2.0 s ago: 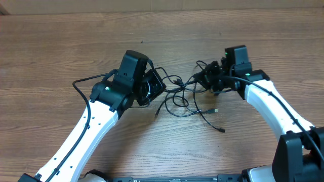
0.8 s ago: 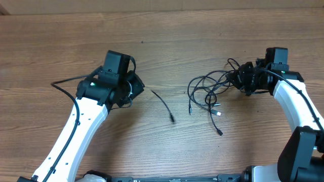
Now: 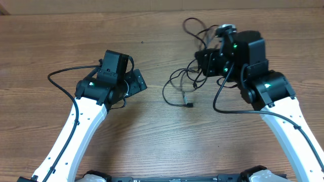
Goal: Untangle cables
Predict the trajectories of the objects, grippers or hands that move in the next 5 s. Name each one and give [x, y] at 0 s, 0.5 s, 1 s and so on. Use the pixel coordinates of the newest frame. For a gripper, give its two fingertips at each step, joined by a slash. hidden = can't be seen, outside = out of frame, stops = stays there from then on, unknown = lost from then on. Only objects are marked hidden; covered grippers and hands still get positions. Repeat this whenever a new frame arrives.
black cable 1: [195, 66] [185, 86] [183, 90] [183, 90] [183, 90] [190, 68] [187, 33] [236, 40] [252, 26] [243, 19] [244, 23]
black cable 2: [197, 58] [180, 80] [176, 85] [176, 85] [176, 85] [180, 83] [178, 92] stops
black cable 3: [186, 81] [171, 89] [168, 91] [168, 91] [168, 91] [168, 92] [163, 92] stops
robot's left gripper: [122, 92]/[142, 81] [121, 92]/[142, 81] [119, 92]/[142, 81] [116, 92]/[139, 80] stops
robot's right gripper: [197, 56]/[201, 56] [196, 58]/[208, 56] [182, 68]/[204, 62] [167, 79]/[185, 71] [171, 82]/[172, 81] [181, 41]/[181, 41] outside outside outside outside outside

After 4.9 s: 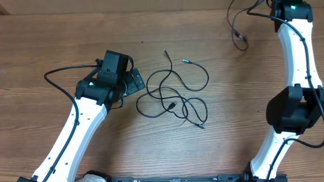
black cable 1: [240, 24] [260, 23] [283, 36] [289, 48] stops
black cable 2: [178, 92] [178, 92] [178, 92] [178, 92] [178, 92] [178, 92] [178, 92] [178, 92] [184, 84] [211, 40] [224, 35]
black cable 3: [164, 94] [164, 94] [164, 94] [164, 94] [164, 94] [164, 94] [164, 94] [164, 94] [166, 92] [173, 84] [177, 89]
robot's right gripper: outside outside outside outside [284, 37]/[298, 50] [211, 60]/[227, 59] [185, 96]/[200, 91] [185, 111]/[191, 108] [192, 102]/[192, 102] [212, 13]/[212, 13] outside

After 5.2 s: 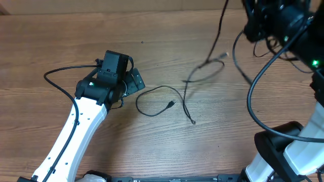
black cable 2: [225, 43] [228, 56] [228, 56] [228, 56] [228, 56] [223, 51] [208, 42] [205, 40] [219, 43] [230, 48] [249, 52]
black cable 3: [178, 95] [183, 97] [183, 97] [183, 97] [183, 97] [171, 91] [138, 83] [103, 85] [83, 91] [82, 96] [77, 99]
robot's left gripper: [115, 92]/[138, 80] [115, 92]/[138, 80] [121, 84]/[144, 73] [170, 80]/[188, 96] [187, 82]/[204, 100] [182, 86]/[182, 86] [112, 76]/[112, 75] [83, 80]/[83, 80] [47, 92]/[47, 92] [75, 81]/[77, 79] [87, 87]/[107, 71]
robot's right gripper: outside [238, 10]/[238, 10] [238, 10]/[238, 10] [237, 10]/[237, 10] [237, 10]/[237, 10] [239, 10]/[239, 10] [239, 10]/[239, 10] [240, 9]/[240, 9] [249, 6]/[249, 6] [252, 6]/[252, 6] outside

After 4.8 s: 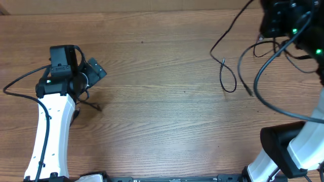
black cable 2: [237, 51] [268, 53] [271, 61] [281, 75] stops
black cable 3: [80, 99] [73, 99] [77, 99] [77, 99] [77, 99] [77, 99] [77, 99] [77, 99] [77, 99] [77, 98] [78, 95]
robot's left gripper: [80, 86]/[100, 69] [100, 89]/[120, 75] [123, 92]/[148, 88] [126, 92]/[151, 90] [126, 94]/[150, 91] [113, 101]/[139, 96] [94, 107]/[120, 97] [89, 113]/[110, 96] [95, 118]/[111, 103] [100, 104]/[100, 104] [103, 90]/[103, 90]
robot's right gripper: [268, 2]/[268, 2] [321, 2]/[321, 2] outside outside outside [315, 20]/outside [255, 25]/[278, 31] [229, 42]/[250, 44] [214, 47]/[234, 46] [212, 48]/[232, 47] [212, 48]/[231, 47]

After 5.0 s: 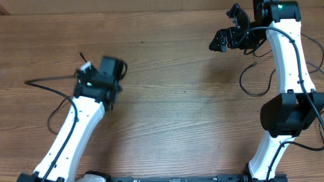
black cable 3: [78, 95] [121, 61] [127, 68] [134, 75] [144, 81] [154, 76] [218, 53] [278, 60] [278, 78] [265, 86] [265, 85]
robot's left gripper: [103, 90]/[103, 90] [121, 44]/[121, 43] [130, 45]/[130, 44] [137, 51]/[137, 51] [133, 52]/[134, 49] [120, 77]/[139, 54] [117, 94]/[142, 79] [135, 99]/[160, 91] [139, 99]/[163, 92] stops
robot's right gripper: [212, 48]/[231, 47] [198, 43]/[205, 37] [166, 57]/[164, 46] [151, 71]/[148, 54] [151, 65]/[151, 65] [168, 54]/[168, 54] [253, 37]/[253, 37] outside outside outside [257, 38]/[274, 47]

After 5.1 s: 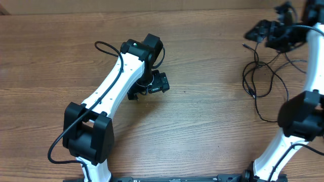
robot's left gripper: [139, 99]/[163, 92] [139, 99]/[163, 92] [139, 99]/[163, 92] [136, 98]/[160, 91] [166, 61]/[192, 63] [178, 24]/[207, 35] [162, 10]/[193, 25] [131, 33]/[160, 52] [103, 63]/[134, 77] [97, 90]/[126, 101] [101, 100]/[127, 108]
robot's right gripper: [245, 38]/[263, 44] [213, 39]/[232, 39] stops

